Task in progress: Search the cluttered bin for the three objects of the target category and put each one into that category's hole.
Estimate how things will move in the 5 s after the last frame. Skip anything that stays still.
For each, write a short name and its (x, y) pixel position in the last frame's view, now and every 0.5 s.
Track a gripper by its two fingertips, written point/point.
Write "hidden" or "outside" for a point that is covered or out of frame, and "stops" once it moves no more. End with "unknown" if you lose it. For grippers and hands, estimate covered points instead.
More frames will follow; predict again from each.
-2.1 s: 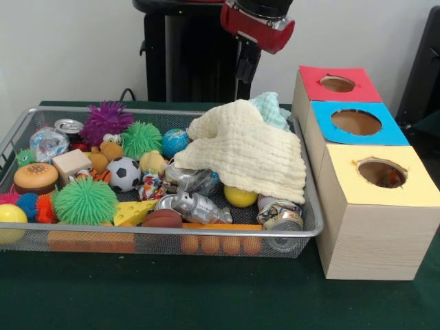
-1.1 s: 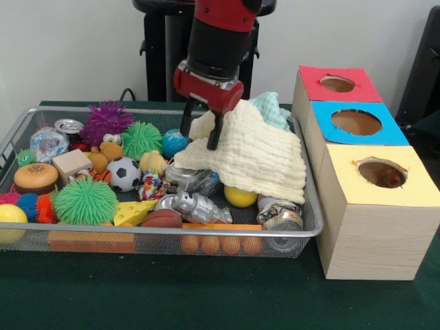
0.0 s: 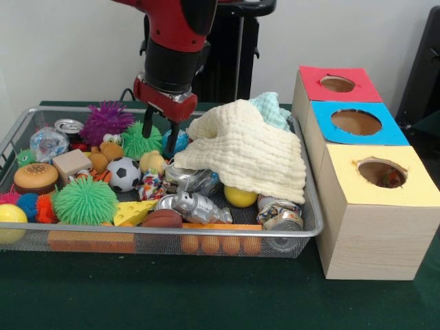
crumpled multicolored paper: (151, 187) (150, 188) (144, 190) (144, 189) (144, 189) (144, 190) (139, 192) (130, 192) (125, 192) (123, 190) (119, 186)
small soccer ball: (124, 174) (123, 174) (120, 173) (120, 173) (120, 173) (119, 173) (116, 172) (107, 170) (102, 170) (110, 173) (113, 172)
pale yellow plush toy: (153, 164) (152, 166) (150, 168) (155, 169) (157, 170) (156, 171) (153, 172) (150, 174) (153, 173) stops
gripper: (164, 149)/(147, 138) (157, 156)/(140, 145) (157, 167)/(139, 156) (157, 164)/(138, 153) (156, 162)/(137, 151) (163, 185)/(144, 174) (155, 193)/(137, 182) (146, 193)/(129, 182) (133, 192)/(116, 180) (115, 191)/(112, 188) (109, 189)/(109, 189)

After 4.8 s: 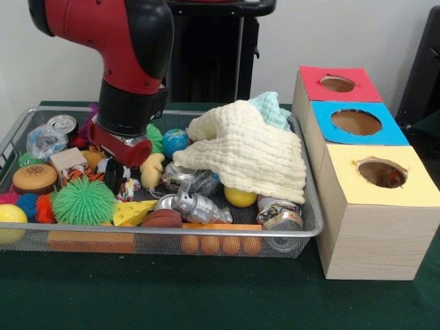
crumpled multicolored paper: (122, 190) (117, 182) (109, 161) (106, 133) (130, 103) (189, 93) (251, 88) (304, 90) (341, 102) (359, 122) (372, 135)
small soccer ball: (112, 173) (114, 170) (119, 171) (123, 172) stops
gripper: (108, 191)/(108, 191) (111, 188)/(111, 188) (98, 152)/(98, 152) (90, 124)/(90, 124) (110, 90)/(110, 90) (173, 73)/(173, 73) (234, 74)/(234, 74) (291, 72)/(291, 72) (334, 80)/(334, 80) (354, 103)/(354, 103) (364, 118)/(364, 118)

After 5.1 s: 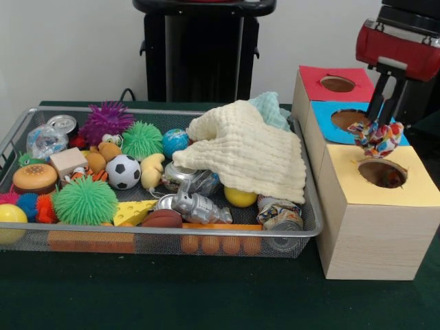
crumpled multicolored paper: (377, 138) (395, 143) (390, 157) (383, 168) stops
gripper: (369, 118)/(369, 118) (389, 121)/(389, 121) (387, 134)/(386, 134) (396, 144)/(365, 132) (397, 130)/(369, 118) (395, 109)/(395, 109) (398, 106)/(398, 106) (382, 126)/(382, 126) (369, 148)/(369, 148) (380, 150)/(380, 150) (385, 155)/(385, 155)

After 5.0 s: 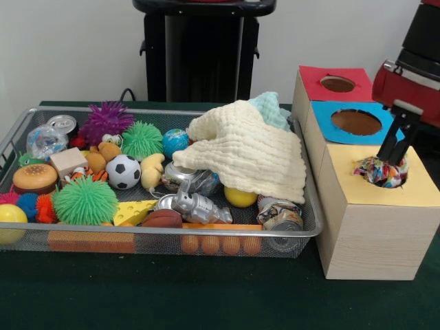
gripper: (385, 157)/(385, 157) (374, 169)/(374, 169) (373, 170)/(373, 170) (366, 176)/(366, 176) (374, 170)/(374, 170) (396, 138)/(396, 138) (409, 115)/(409, 115) (396, 121)/(396, 121) (376, 143)/(376, 143) (362, 155)/(362, 155) (364, 154)/(364, 154)

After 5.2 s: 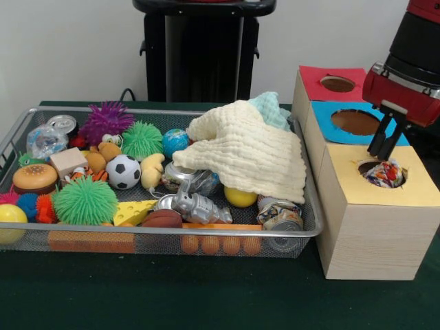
gripper: (373, 153)/(373, 153) (381, 154)/(381, 154) (382, 155)/(382, 155) (382, 156)/(382, 156) (382, 157)/(382, 157) (382, 156)/(382, 156) (388, 159)/(388, 159) (396, 136)/(396, 136) (401, 116)/(401, 116) (393, 130)/(393, 130) (382, 151)/(382, 151)

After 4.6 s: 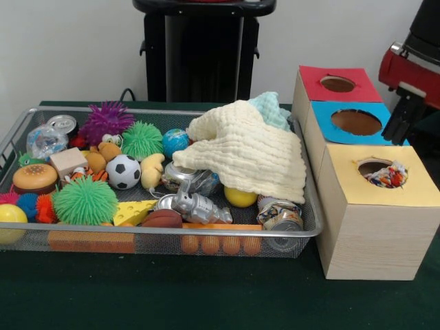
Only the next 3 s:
gripper: (391, 133)/(391, 133) (381, 153)/(381, 153) (377, 164)/(377, 164) (380, 181)/(380, 181) (376, 185)/(376, 185) (398, 139)/(398, 139) (416, 101)/(416, 101)

